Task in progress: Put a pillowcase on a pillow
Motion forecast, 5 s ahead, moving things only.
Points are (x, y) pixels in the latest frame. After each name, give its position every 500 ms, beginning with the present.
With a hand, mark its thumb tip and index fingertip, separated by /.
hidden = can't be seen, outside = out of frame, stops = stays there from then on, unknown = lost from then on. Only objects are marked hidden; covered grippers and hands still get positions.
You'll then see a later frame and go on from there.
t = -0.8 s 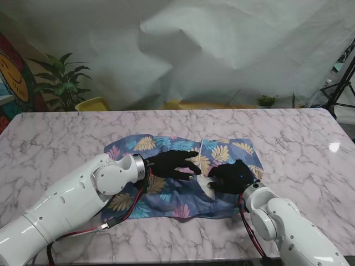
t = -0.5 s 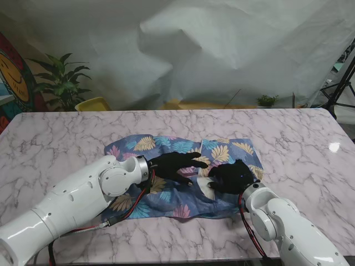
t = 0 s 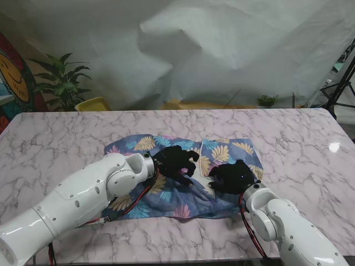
left robot hand: (191, 185)/(190, 175) (195, 168)/(195, 160) (208, 163)/(211, 154) (213, 168)/(219, 157) (212, 174)/(216, 167) (211, 169)/(212, 165) (204, 153)/(210, 142) (189, 160)/(196, 152) (193, 163)/(201, 151) (197, 167)/(206, 149) (201, 169)/(211, 150)
right robot hand: (209, 185)/(210, 175) (209, 185)/(210, 175) (211, 185)/(210, 175) (213, 183)/(214, 175) (215, 175)/(218, 166) (212, 169)/(216, 158) (206, 175)/(209, 163) (190, 187)/(192, 173) (191, 191)/(194, 176) (192, 195)/(196, 179) (198, 193)/(202, 178)

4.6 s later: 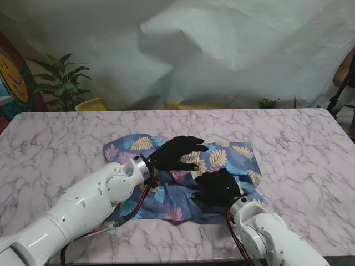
left robot hand: (197, 168)/(207, 149) (202, 169)/(212, 150) (207, 171)/(217, 151) (209, 172)/(219, 151) (206, 172)/(216, 153) (204, 170)/(214, 152) (200, 157)/(205, 134) (163, 147)/(162, 124) (144, 158)/(139, 138) (138, 162)/(133, 143) (134, 163)/(129, 144)
right robot hand: (192, 196)/(196, 180) (200, 192)/(204, 177) (209, 187)/(213, 174) (212, 185)/(216, 173) (203, 190)/(206, 177) (205, 186)/(210, 173) (215, 163)/(221, 150) (221, 158)/(226, 140) (229, 152)/(235, 134) stops

